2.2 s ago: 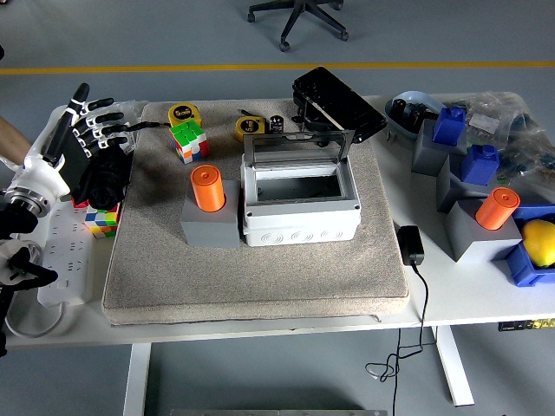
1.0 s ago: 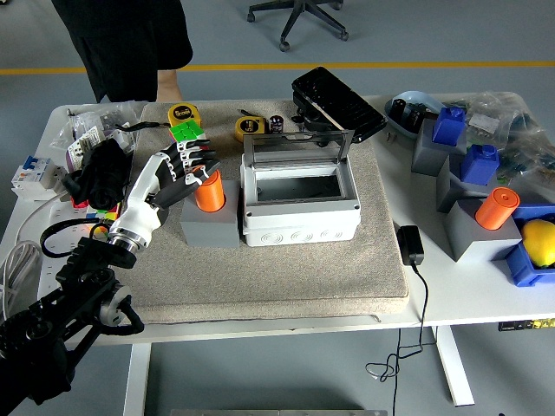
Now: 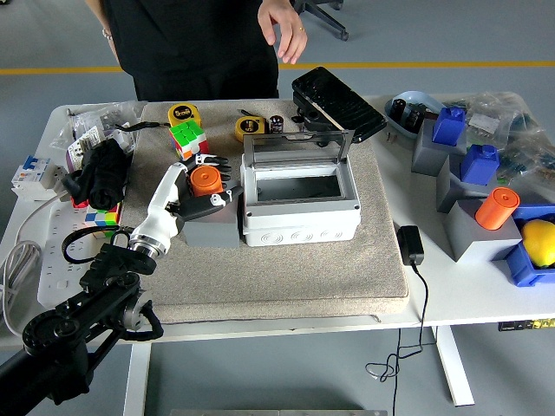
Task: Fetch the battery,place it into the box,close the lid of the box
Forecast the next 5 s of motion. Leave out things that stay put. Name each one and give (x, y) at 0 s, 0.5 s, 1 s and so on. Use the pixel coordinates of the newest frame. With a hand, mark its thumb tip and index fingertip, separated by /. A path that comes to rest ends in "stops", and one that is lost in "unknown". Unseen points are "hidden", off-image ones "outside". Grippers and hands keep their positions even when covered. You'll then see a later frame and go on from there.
orange cylindrical battery: (208, 188) (208, 189) (215, 192) (228, 178) (289, 183) (309, 182) (301, 180) (292, 185) (284, 189) stops
left robot hand: (242, 189)/(227, 160) (241, 179)/(227, 169) (245, 174)/(232, 176) (262, 159)/(248, 161) (330, 187)/(319, 164) (347, 196)/(342, 159) (337, 193)/(336, 157) (330, 195)/(331, 159) (361, 204)/(352, 156) (368, 171)/(354, 130) (317, 194)/(300, 163)
human hand with bracelet on the left: (130, 67)/(131, 76) (169, 72)/(167, 79) (177, 75)/(176, 83) (174, 76)/(172, 84) (176, 78)/(174, 85) (176, 80)/(174, 88) (175, 82)/(173, 90) stops
human hand with watch on the right: (271, 43)/(280, 56) (277, 127)/(289, 149) (281, 132)/(291, 156) stops

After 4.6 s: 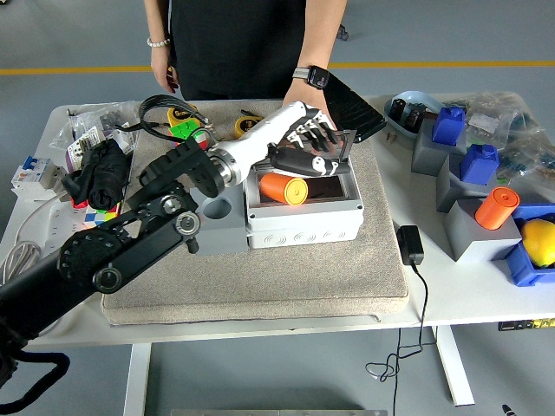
orange cylindrical battery: (284, 189) (285, 188) (308, 193) (314, 194) stops
tinted transparent box lid: (300, 148) (300, 148) (300, 148) (300, 148) (300, 148) (301, 150) (302, 161) (303, 175) (303, 183) stops
left robot hand: (349, 168)/(334, 130) (310, 200)/(291, 172) (344, 187)/(326, 155) (349, 121)/(334, 75) (344, 133)/(327, 89) (342, 163)/(327, 125) (346, 185)/(333, 149) (348, 206)/(335, 168) (343, 194)/(330, 163) (266, 126)/(260, 116) (182, 88)/(178, 92)
human hand with bracelet on the left: (177, 85)/(174, 93) (178, 86)/(175, 94) (178, 87)/(175, 94) (177, 87)/(174, 94) (177, 87)/(174, 95) (177, 88)/(174, 96) (178, 88)/(176, 97) (179, 89)/(176, 98) (180, 84)/(178, 93) (160, 59)/(159, 67) outside
human hand with watch on the right: (284, 132)/(291, 155) (284, 133)/(291, 156) (284, 133)/(291, 156) (283, 133)/(291, 156) (283, 133)/(290, 156) (283, 133)/(290, 155) (284, 133)/(291, 156) (284, 134)/(291, 156) (283, 133)/(291, 155) (236, 112)/(248, 127) outside

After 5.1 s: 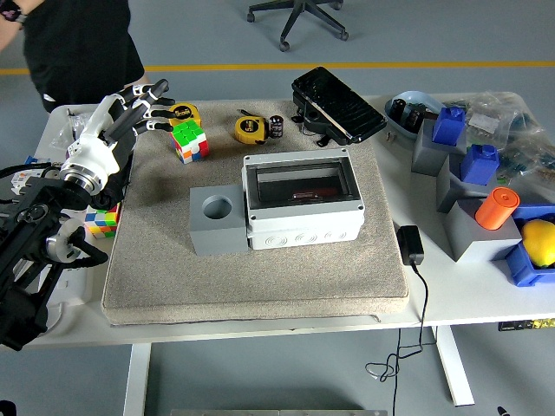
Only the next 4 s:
left robot hand: (166, 82)/(161, 88) (131, 81)/(127, 84) (108, 75)/(104, 79) (104, 74)/(98, 78) (102, 73)/(94, 76) (101, 72)/(94, 75) (105, 71)/(98, 74) stops

